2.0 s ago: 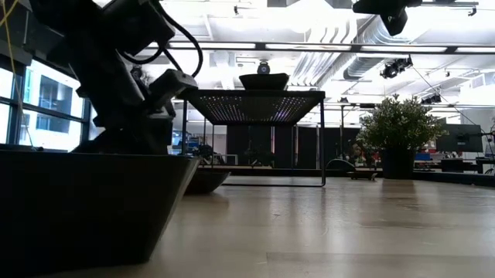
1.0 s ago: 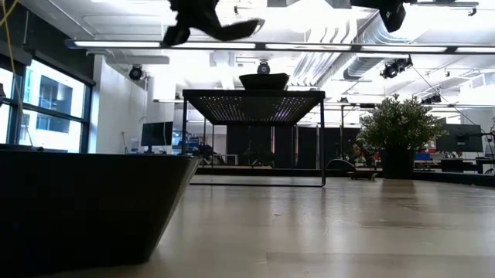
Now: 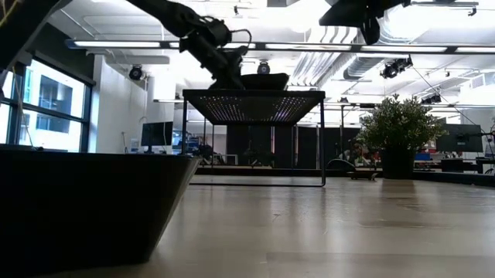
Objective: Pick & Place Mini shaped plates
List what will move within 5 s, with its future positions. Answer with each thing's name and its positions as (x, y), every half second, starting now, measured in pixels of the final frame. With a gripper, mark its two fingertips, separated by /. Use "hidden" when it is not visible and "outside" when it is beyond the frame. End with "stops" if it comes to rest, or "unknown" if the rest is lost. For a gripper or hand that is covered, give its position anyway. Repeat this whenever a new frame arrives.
small flat black plate: (362, 175) (362, 175) (362, 175) (362, 175) (362, 175) (362, 175) (362, 175) (362, 174) (355, 148) (340, 88) (284, 72)
robot's left gripper: (247, 94)/(247, 94) (246, 101)/(247, 100) (246, 101)/(248, 99) (254, 73)/(254, 73) (248, 45)/(248, 45) (218, 48)/(218, 48) (217, 51)/(217, 51) (216, 53)/(216, 53) (216, 55)/(216, 55) (213, 59)/(213, 59) (217, 62)/(217, 62)
robot's right gripper: (318, 22)/(318, 22) (319, 24)/(319, 24) (319, 24)/(319, 25) (322, 27)/(322, 27) (356, 72)/(356, 72) (378, 144)/(380, 145) (376, 162)/(385, 167) (370, 179)/(375, 181) (362, 164)/(363, 164) (344, 96)/(345, 96) (288, 71)/(289, 72)

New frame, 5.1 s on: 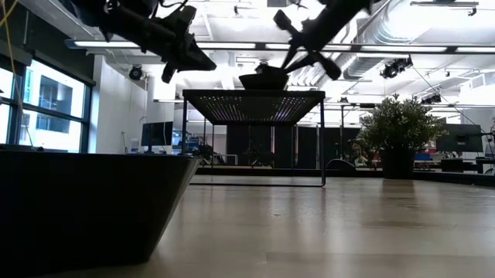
black square bowl: (77, 208) (77, 208) (77, 208) (77, 208) (77, 208) (77, 208) (77, 208) (77, 208) (126, 167) (207, 97) (270, 44)
robot's left gripper: (216, 67)/(216, 67) (216, 68)/(216, 68) (215, 71)/(215, 71) (213, 74)/(213, 74) (212, 75)/(212, 75) (190, 70)/(190, 70) (173, 90)/(173, 88) (96, 149)/(91, 131) (65, 176)/(62, 172) (134, 92)/(135, 91) (251, 44)/(251, 44)
robot's right gripper: (280, 73)/(281, 74) (264, 87)/(265, 88) (263, 89)/(264, 90) (258, 77)/(265, 83) (289, 48)/(290, 49) (331, 41)/(331, 42) (346, 38)/(346, 38) stops

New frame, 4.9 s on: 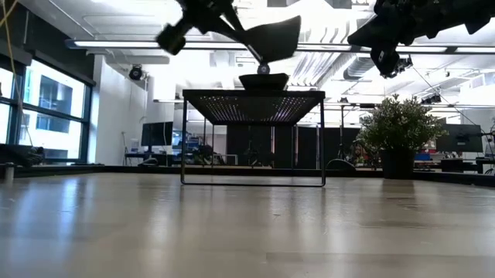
black square bowl: (271, 41) (265, 58) (264, 69) (264, 81) stops
robot's left gripper: (247, 44)/(247, 44) (246, 58)/(246, 58) (244, 71)/(244, 70) (240, 72)/(247, 66) (236, 49)/(237, 48) (197, 49)/(198, 49) (159, 69)/(159, 69) (137, 86)/(137, 86) (137, 92)/(137, 92) stops
robot's right gripper: (348, 39)/(348, 39) (348, 38)/(348, 38) (348, 38)/(348, 38) (347, 40)/(347, 40) (341, 39)/(341, 39) (343, 48)/(343, 48) (365, 61)/(365, 61) (375, 87)/(375, 87) stops

